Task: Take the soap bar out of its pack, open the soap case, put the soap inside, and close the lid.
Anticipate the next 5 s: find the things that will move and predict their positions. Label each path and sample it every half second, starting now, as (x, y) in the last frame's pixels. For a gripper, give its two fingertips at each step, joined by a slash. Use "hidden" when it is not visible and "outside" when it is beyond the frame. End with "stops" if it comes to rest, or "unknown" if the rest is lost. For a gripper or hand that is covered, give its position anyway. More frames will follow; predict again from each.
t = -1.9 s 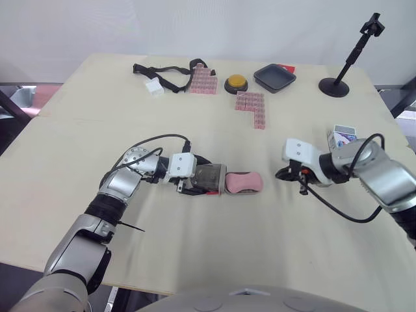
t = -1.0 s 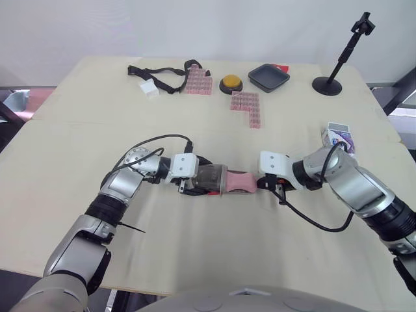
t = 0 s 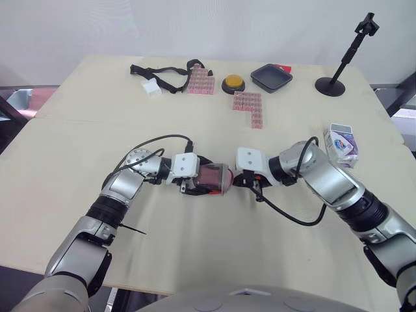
pink soap bar: (215, 177) (221, 169) (226, 161) (230, 159) (231, 163) (232, 165) (233, 165) (233, 166) (242, 168) (249, 169) (255, 170)
translucent grey soap case body: (211, 178) (215, 170) (220, 162) (223, 159) (226, 164) (227, 165) (228, 165) (228, 166) (237, 168) (245, 169) (252, 171)
left gripper: (214, 164)/(211, 192) (217, 156)/(217, 185) (220, 147)/(223, 179) (223, 144)/(228, 177) (228, 149)/(230, 182) (230, 150)/(232, 183) (231, 149)/(232, 183) (231, 148)/(233, 183) (216, 155)/(217, 187) (225, 155)/(227, 186) (241, 152)/(244, 183)
right gripper: (232, 181)/(231, 183) (241, 176)/(238, 183) (251, 172)/(245, 182) (251, 169)/(243, 181) (237, 169)/(229, 179) (232, 169)/(224, 178) (232, 169)/(225, 177) (233, 169)/(226, 176) (244, 170)/(237, 179) (249, 167)/(244, 179) (253, 164)/(250, 179)

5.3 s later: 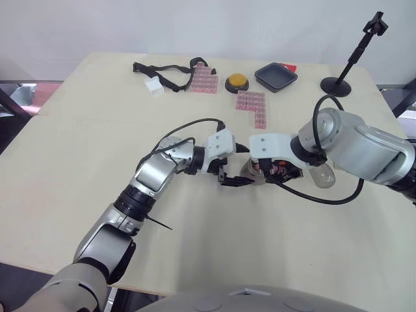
pink soap bar: (259, 171) (257, 171) (255, 171) (255, 171) (255, 171) (249, 174) (238, 180) (232, 182) (230, 183) (231, 183) (235, 183)
translucent grey soap case body: (256, 172) (254, 172) (253, 173) (253, 172) (253, 172) (248, 176) (238, 180) (232, 182) (230, 184) (231, 184) (235, 184)
left gripper: (251, 151)/(255, 181) (255, 153)/(259, 184) (257, 156)/(261, 185) (256, 160)/(259, 183) (256, 162)/(257, 183) (250, 165)/(251, 186) (239, 168)/(240, 189) (233, 170)/(236, 192) (231, 171)/(234, 193) (232, 171)/(235, 193) (236, 171)/(239, 193)
right gripper: (255, 162)/(254, 179) (254, 163)/(253, 180) (253, 163)/(252, 180) (253, 162)/(252, 180) (255, 161)/(254, 184) (256, 161)/(256, 190) (255, 166)/(251, 195) (275, 164)/(265, 190) (360, 186)/(338, 205) (377, 187)/(350, 201) (355, 175)/(332, 185)

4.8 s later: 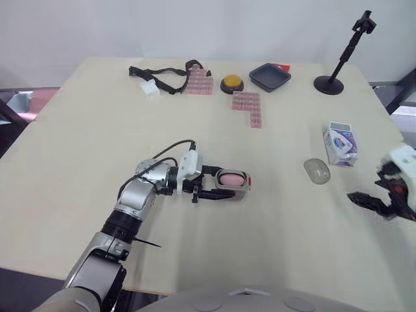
pink soap bar: (232, 183) (239, 183) (239, 183) (239, 183) (239, 183) (242, 178) stops
translucent grey soap case body: (232, 184) (239, 183) (239, 183) (239, 183) (239, 183) (242, 179) stops
clear domed soap case lid: (317, 171) (323, 175) (326, 176) (311, 168) (296, 158) (271, 160) (253, 166) (248, 168) stops
left gripper: (233, 172)/(235, 194) (239, 171)/(243, 193) (240, 171)/(243, 193) (240, 171)/(243, 193) (240, 172)/(243, 194) (243, 166)/(246, 188) stops
right gripper: (375, 183)/(347, 195) (331, 166)/(314, 174) (319, 173)/(310, 179) (308, 165)/(300, 174) (298, 155)/(290, 169) (275, 151)/(270, 172) (256, 156)/(253, 177) (252, 159)/(249, 180) stops

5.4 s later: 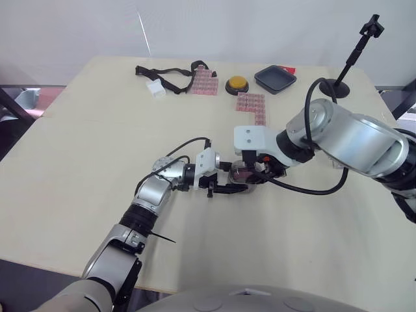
clear domed soap case lid: (246, 170) (247, 169) (246, 168) (244, 167) (244, 168) (243, 170) (243, 170) (243, 170) (243, 171) (243, 171) (238, 166)
right gripper: (249, 161)/(246, 181) (248, 160)/(248, 193) (277, 163)/(276, 193) (287, 169)/(286, 181) (282, 170)/(281, 173) (266, 166)/(266, 169) (253, 159)/(253, 161) (246, 160)/(246, 163) (244, 162)/(243, 164) (243, 161)/(242, 164) (272, 161)/(267, 185)

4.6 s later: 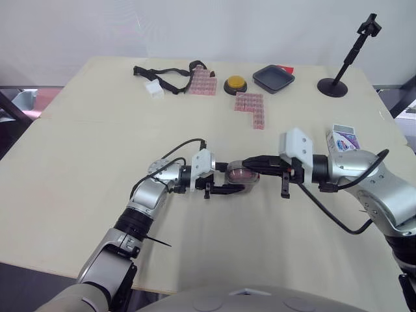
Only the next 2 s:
pink soap bar: (242, 177) (237, 179) (235, 181) (233, 183) (231, 185)
translucent grey soap case body: (242, 179) (237, 181) (235, 183) (234, 185) (232, 187)
clear domed soap case lid: (242, 171) (237, 164) stops
left gripper: (242, 168)/(245, 188) (239, 170)/(241, 186) (227, 166)/(230, 184) (215, 161)/(219, 181) (203, 157)/(209, 179)
right gripper: (242, 161)/(242, 164) (279, 161)/(273, 190) (278, 163)/(272, 193) (278, 166)/(271, 196) (277, 168)/(270, 198)

